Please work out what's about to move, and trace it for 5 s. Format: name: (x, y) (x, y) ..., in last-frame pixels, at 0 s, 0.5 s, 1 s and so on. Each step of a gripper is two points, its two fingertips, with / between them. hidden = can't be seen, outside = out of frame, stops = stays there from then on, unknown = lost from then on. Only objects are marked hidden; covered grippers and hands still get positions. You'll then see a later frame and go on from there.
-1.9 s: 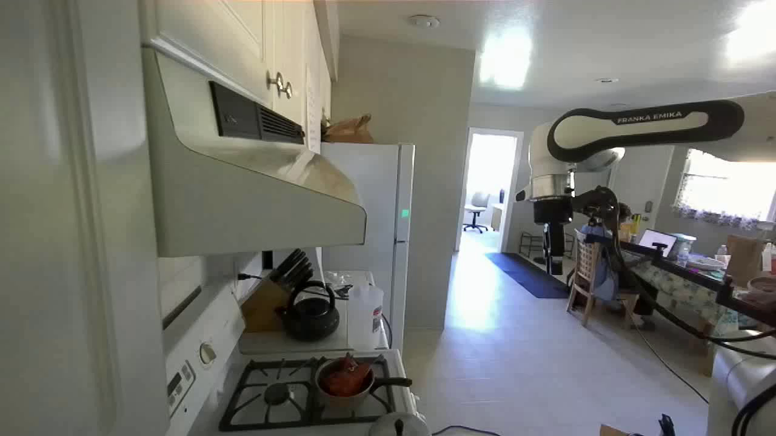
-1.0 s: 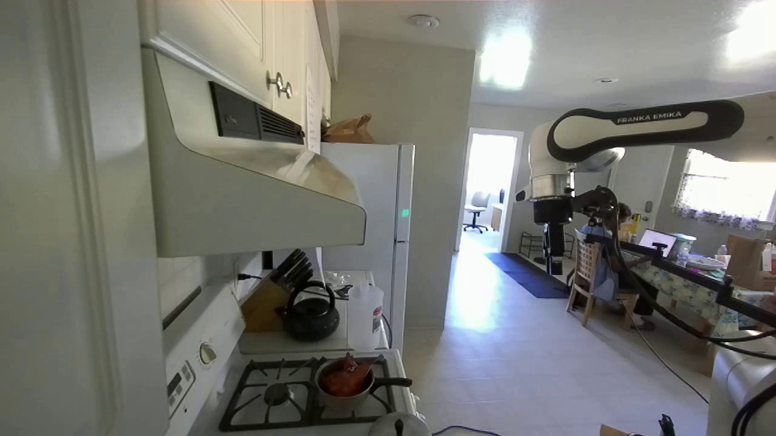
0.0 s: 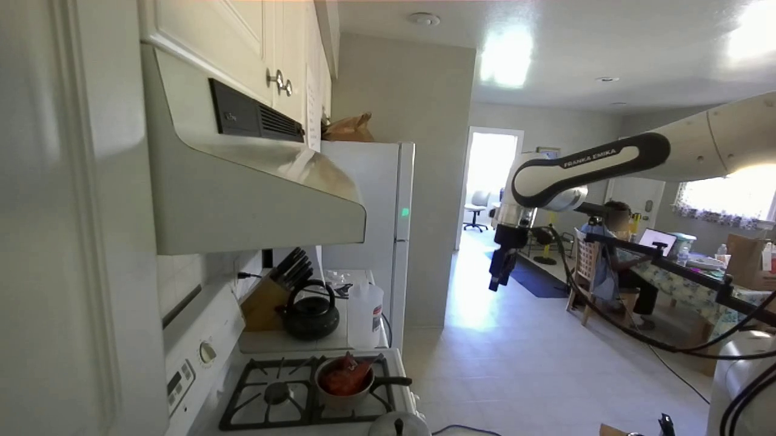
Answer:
gripper: (503, 285)/(494, 291) (464, 308)/(447, 316) (454, 315)/(439, 324) (441, 347)/(425, 356) (421, 384)/(405, 394) (408, 405)/(392, 416) (404, 414)/(388, 425) (412, 425)/(396, 435) (422, 420)/(405, 431) (420, 408)/(404, 421) (415, 407)/(402, 419)

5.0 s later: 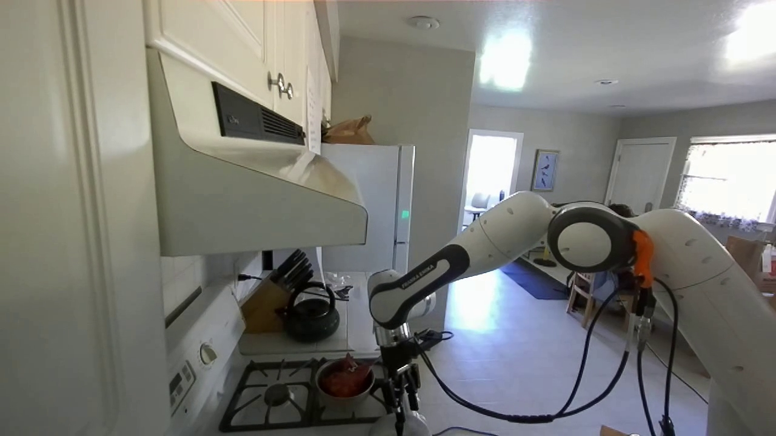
silver pot lid with black knob: (399, 432) (399, 432) (399, 432) (399, 432) (398, 431) (398, 420) (399, 396) (400, 372) (400, 363) (394, 355) (381, 338)
gripper: (415, 407)/(402, 419) (414, 412)/(400, 426) (409, 417)/(397, 429) (406, 423)/(399, 430) (404, 424)/(399, 429) (395, 411)/(390, 416) (389, 387)/(384, 391) (404, 360)/(399, 363) (404, 352)/(399, 354) (403, 344)/(397, 346) (389, 327)/(383, 329)

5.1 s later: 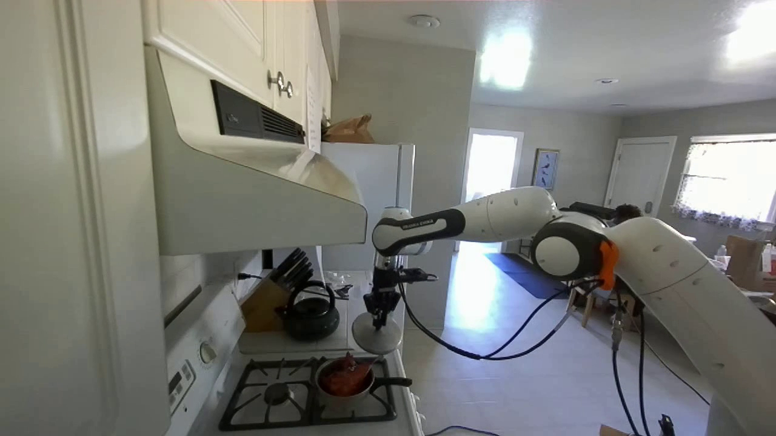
silver pot lid with black knob: (377, 333) (361, 338) (349, 344) (354, 354) (356, 359) (355, 364) (355, 365) (355, 366) (356, 366) (353, 366) (350, 365)
gripper: (384, 325)/(378, 326) (361, 327)/(355, 327) (356, 335)/(350, 335) (362, 345)/(356, 344) (364, 347)/(358, 347) (362, 353)/(356, 353) stops

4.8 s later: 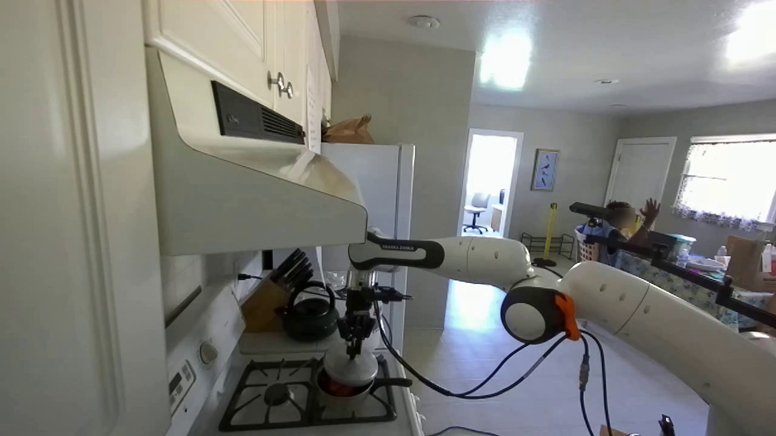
gripper: (358, 353)/(351, 354) (356, 357)/(350, 358) (355, 360)/(348, 362) (355, 360)/(348, 362) (359, 366)/(348, 368) (373, 359)/(349, 365) (365, 331)/(345, 344) (338, 316)/(322, 331) (325, 317)/(308, 331) (316, 325)/(300, 341) (279, 352)/(269, 373)

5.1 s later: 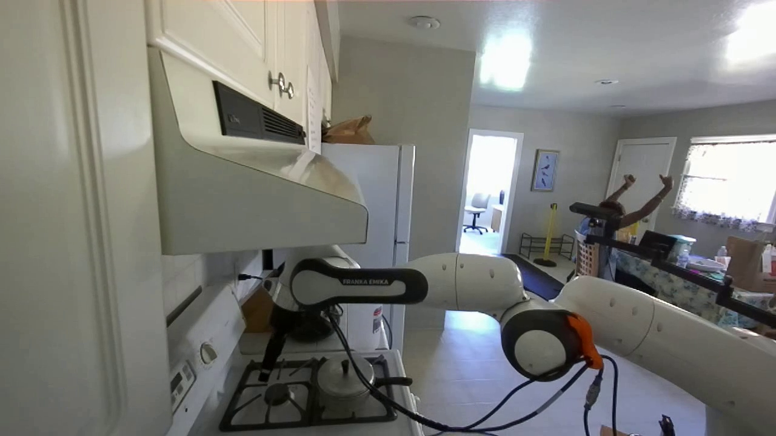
gripper: (273, 356)/(264, 378) (245, 390)/(247, 411) (247, 409)/(255, 427) (247, 410)/(239, 431) (250, 435)/outside outside outside outside outside outside outside

